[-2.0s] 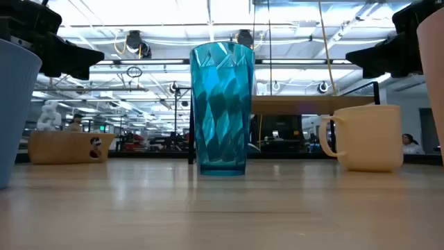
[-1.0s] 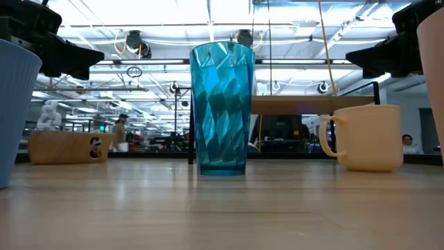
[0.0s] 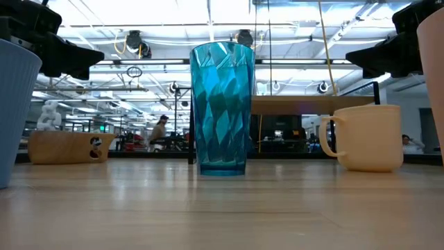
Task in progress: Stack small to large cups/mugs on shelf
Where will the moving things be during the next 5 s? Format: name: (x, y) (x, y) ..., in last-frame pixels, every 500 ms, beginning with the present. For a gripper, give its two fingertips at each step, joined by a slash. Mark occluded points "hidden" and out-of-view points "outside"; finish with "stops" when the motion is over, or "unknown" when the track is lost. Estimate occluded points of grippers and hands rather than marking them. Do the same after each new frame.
robot's left gripper: (104, 57)/(104, 57) (104, 57)/(104, 57) (104, 57)/(104, 57) (104, 57)/(104, 57) (104, 57)/(104, 57) (105, 58)/(105, 58) (107, 61)/(107, 61) (107, 62)/(107, 62) (108, 65)/(108, 65) (112, 59)/(111, 59) outside
robot's right gripper: (348, 68)/(348, 68) (348, 68)/(348, 68) (348, 68)/(348, 68) (348, 67)/(348, 67) (347, 61)/(347, 61) (348, 53)/(348, 53) (344, 19)/(344, 19) outside outside outside outside

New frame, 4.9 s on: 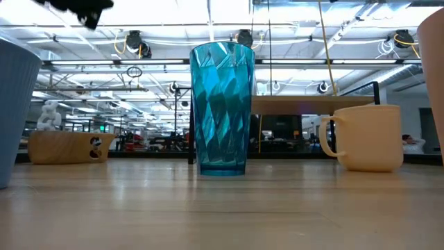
robot's left gripper: (115, 5)/(115, 5) outside outside outside outside outside outside outside outside (207, 28)/(181, 22) (204, 35)/(178, 30)
robot's right gripper: outside outside outside outside outside (291, 4)/(291, 4) (294, 8)/(294, 8) (293, 6)/(293, 6) (296, 11)/(296, 11) (298, 14)/(298, 14) (300, 17)/(300, 17)

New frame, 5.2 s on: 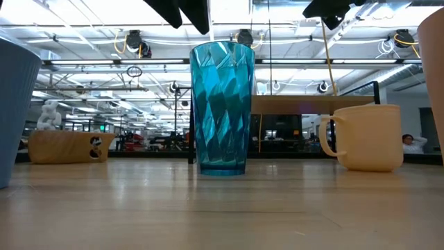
teal faceted tumbler: (222, 108) (222, 108) (222, 101) (221, 95) (225, 71) (233, 22) (224, 27) (215, 32) (211, 10) (220, 2) hidden
robot's left gripper: (204, 36)/(178, 31) (215, 43)/(191, 40) (203, 60)/(198, 60) (197, 59)/(197, 58) (199, 27)/(199, 26) outside outside (208, 10)/(208, 10) outside outside outside
robot's right gripper: (304, 17)/(304, 17) outside outside outside outside outside outside (299, 8)/(299, 8) outside outside outside

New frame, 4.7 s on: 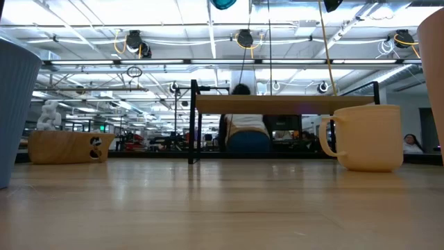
teal faceted tumbler: (222, 2) hidden hidden hidden hidden (225, 13) (213, 42) (210, 65) (209, 68) (214, 67) (212, 69)
robot's left gripper: outside outside outside outside outside outside (204, 27)/(204, 27) (204, 48)/(204, 48) (204, 49)/(203, 49) (208, 48)/(207, 48) (209, 48)/(207, 48)
robot's right gripper: outside outside outside outside outside (284, 2)/(284, 2) stops

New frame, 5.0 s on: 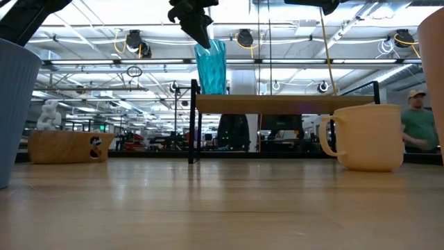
robot's left gripper: (209, 48)/(207, 48) (212, 49)/(211, 49) (216, 48)/(213, 48) (216, 41)/(213, 42) outside outside outside outside outside stops
robot's right gripper: (284, 2)/(284, 2) (284, 1)/(284, 1) (284, 2)/(284, 2) (284, 2)/(284, 2) (284, 1)/(284, 1) (285, 4)/(285, 4) (286, 4)/(286, 4) (297, 16)/(297, 16) outside outside (325, 17)/(325, 17)

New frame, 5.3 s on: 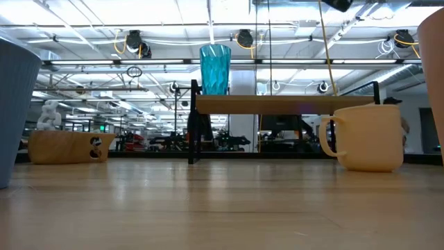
gray-blue ribbed cup: (10, 111) (10, 111) (10, 111) (10, 111) (10, 111) (10, 111) (10, 111) (21, 82) (160, 1) hidden hidden
robot's right gripper: (323, 2)/(323, 2) outside outside outside outside outside outside outside outside outside outside

